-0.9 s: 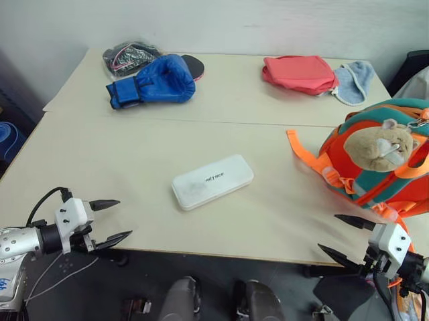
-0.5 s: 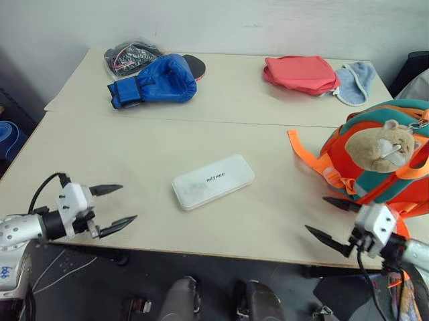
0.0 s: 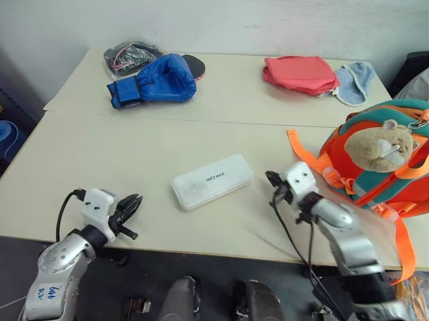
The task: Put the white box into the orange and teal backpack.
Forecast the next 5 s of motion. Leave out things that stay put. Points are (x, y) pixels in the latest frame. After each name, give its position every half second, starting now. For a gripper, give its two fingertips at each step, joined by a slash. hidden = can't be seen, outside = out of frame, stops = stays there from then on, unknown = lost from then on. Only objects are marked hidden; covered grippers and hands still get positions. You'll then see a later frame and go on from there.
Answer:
white box: (212, 182) (209, 181) (212, 190) (216, 195) (216, 194) (214, 191) (217, 187) (220, 183) (219, 177) (208, 151) (198, 125)
orange and teal backpack: (385, 158) (385, 158) (385, 158) (385, 158) (385, 158) (385, 158) (385, 158) (385, 158) (385, 158) (358, 157) (332, 156)
beige plush keychain: (378, 146) (378, 146) (378, 146) (378, 146) (378, 146) (378, 146) (378, 146) (378, 146) (378, 146) (338, 149) (298, 152)
left gripper: (139, 194)/(143, 197) (163, 191)/(165, 193) (170, 186)/(172, 189) (161, 185)/(170, 190) (173, 188)/(181, 185) (192, 189)/(201, 184) (198, 189)/(205, 187) (200, 185)/(205, 188) (198, 180)/(202, 187) (190, 157)/(194, 163) (181, 134)/(186, 140)
right gripper: (267, 171)/(265, 173) (251, 167)/(249, 169) (254, 187)/(253, 190) (263, 199)/(263, 202) (262, 198)/(262, 201) (257, 194)/(256, 197) (282, 192)/(281, 195) (321, 188)/(319, 191) (340, 172)/(339, 175) (319, 179)/(317, 182) (298, 186)/(295, 190)

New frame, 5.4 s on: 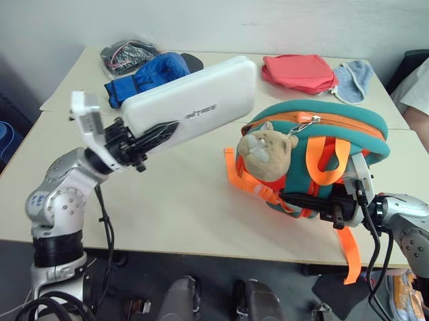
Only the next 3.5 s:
white box: (190, 104) (238, 127) (280, 131) hidden hidden hidden hidden hidden
beige plush keychain: (265, 154) (268, 160) (268, 159) (265, 161) (264, 159) (264, 150) (239, 110) (228, 142)
left gripper: (174, 115)/(179, 122) (215, 131)/(220, 143) (260, 124)/(261, 140) (258, 108)/(255, 136) (252, 119)/(245, 163) (253, 134)/(251, 164) (227, 100)/(233, 112) (220, 137)/(225, 146)

